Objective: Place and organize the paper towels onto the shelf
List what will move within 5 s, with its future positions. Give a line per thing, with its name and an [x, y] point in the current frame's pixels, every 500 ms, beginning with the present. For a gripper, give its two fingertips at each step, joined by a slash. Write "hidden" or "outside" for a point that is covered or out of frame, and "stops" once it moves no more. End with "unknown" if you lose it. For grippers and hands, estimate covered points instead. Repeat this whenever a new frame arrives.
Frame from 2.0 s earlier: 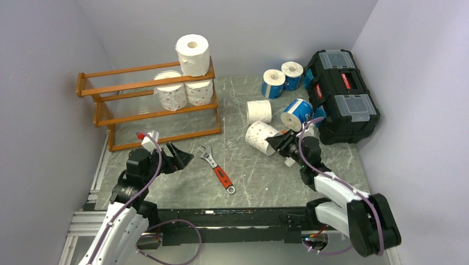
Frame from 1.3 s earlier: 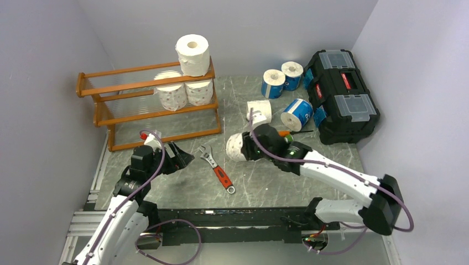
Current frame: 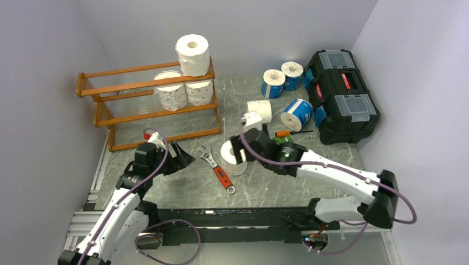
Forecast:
dotted white paper towel roll: [234, 157] [234, 157] [234, 157] [234, 157] [234, 157] [234, 157] [234, 157] [234, 157] [234, 157] [222, 150] [184, 132]
robot's left gripper: [180, 164]/[194, 158] [188, 152]/[204, 149] [186, 156]/[204, 147] [193, 154]/[210, 145] [211, 156]/[228, 149] [216, 158]/[231, 151] [219, 159]/[233, 152] [221, 158]/[231, 153] [223, 157]/[230, 154] [214, 155]/[220, 152] [169, 136]/[173, 131]
robot's right gripper: [236, 151]/[256, 143] [268, 139]/[287, 147] [274, 137]/[291, 147] [273, 138]/[290, 147] stops

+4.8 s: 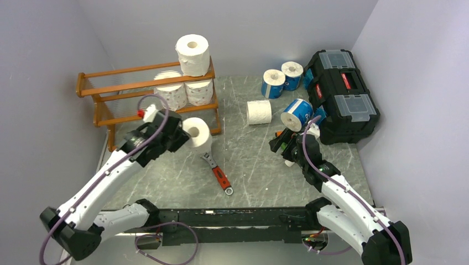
dotted white paper towel roll: [196, 135] [155, 122] [144, 111] [142, 118] [139, 115] [139, 113] [140, 111] [141, 109] stops
robot's left gripper: [184, 140]/[188, 135] [143, 129]/[147, 123] [133, 116]/[136, 110] [129, 122]/[132, 115] [126, 117]/[128, 111] [127, 115]/[129, 108] [128, 113]/[130, 107] [128, 109]/[130, 103] [130, 106]/[132, 97] [131, 106]/[134, 97] [128, 111]/[133, 96]

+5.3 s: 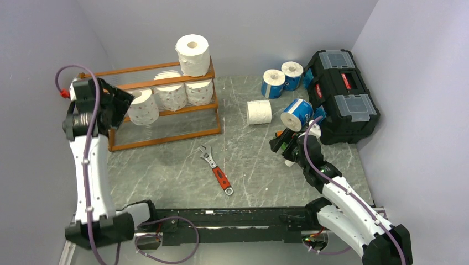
dotted white paper towel roll: [142, 107] [140, 106] [140, 106] [140, 106] [140, 105] [140, 101] [140, 100] [140, 98] [141, 97] stops
robot's left gripper: [123, 116]/[133, 97] [125, 125]/[143, 111] [123, 123]/[145, 114] [125, 122]/[146, 114] [128, 122]/[147, 115] [130, 119]/[148, 112] [132, 117]/[148, 109] [134, 114]/[150, 107] [136, 113]/[151, 105] [140, 112]/[155, 105] [137, 114]/[154, 106]

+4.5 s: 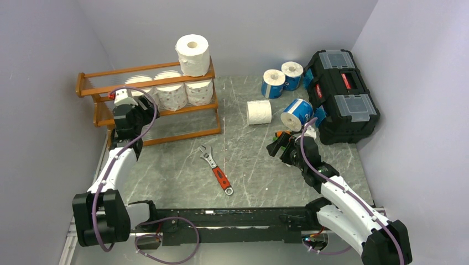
plain white paper towel roll: [259, 112] [259, 112] [259, 112] [259, 112] [259, 112] [259, 112] [259, 112] [259, 112] [259, 112] [255, 113] [248, 115]
robot's left gripper: [140, 112]/[156, 105] [136, 115]/[153, 107] [112, 126]/[129, 109] [126, 140]/[145, 125] [164, 147]/[184, 143] [179, 157]/[195, 152] [182, 157]/[198, 152] [183, 158]/[198, 155] stops
robot's right gripper: [268, 146]/[285, 153] [268, 146]/[285, 153] [268, 146]/[285, 153] [269, 147]/[287, 154] [269, 147]/[287, 154] [270, 135]/[289, 143] [265, 117]/[283, 125] [259, 105]/[277, 112] [256, 104]/[274, 110] [248, 111]/[265, 117] [240, 117]/[258, 122]

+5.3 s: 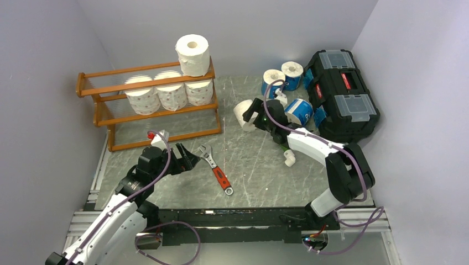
plain white paper towel roll: [247, 115] [248, 115] [248, 115] [248, 115] [248, 115] [247, 114] [248, 116] [255, 116] [243, 130] [238, 146] [240, 153]
robot's right gripper: [243, 114]/[260, 122] [244, 112]/[255, 124] [245, 112]/[254, 125] [246, 113]/[254, 125] [246, 112]/[253, 122] [247, 113]/[251, 119] [248, 115]/[251, 121] [253, 115]/[258, 118] [241, 134]/[249, 133] [235, 152]/[241, 148] [228, 160]/[242, 149]

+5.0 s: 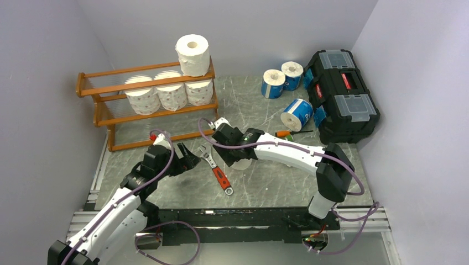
robot's left gripper: [185, 165]/[199, 159] [184, 165]/[199, 159] [188, 159]/[204, 153] [192, 159]/[210, 153] [195, 156]/[214, 146] [210, 152]/[229, 144] [217, 155]/[235, 148] [222, 152]/[239, 145] [223, 154]/[238, 148] [224, 153]/[237, 149] [229, 152]/[235, 149]
robot's right gripper: [230, 159]/[242, 150] [228, 153]/[246, 142] [255, 138]/[276, 139] [266, 136]/[285, 143] [267, 141]/[285, 148] [267, 144]/[284, 151] stops

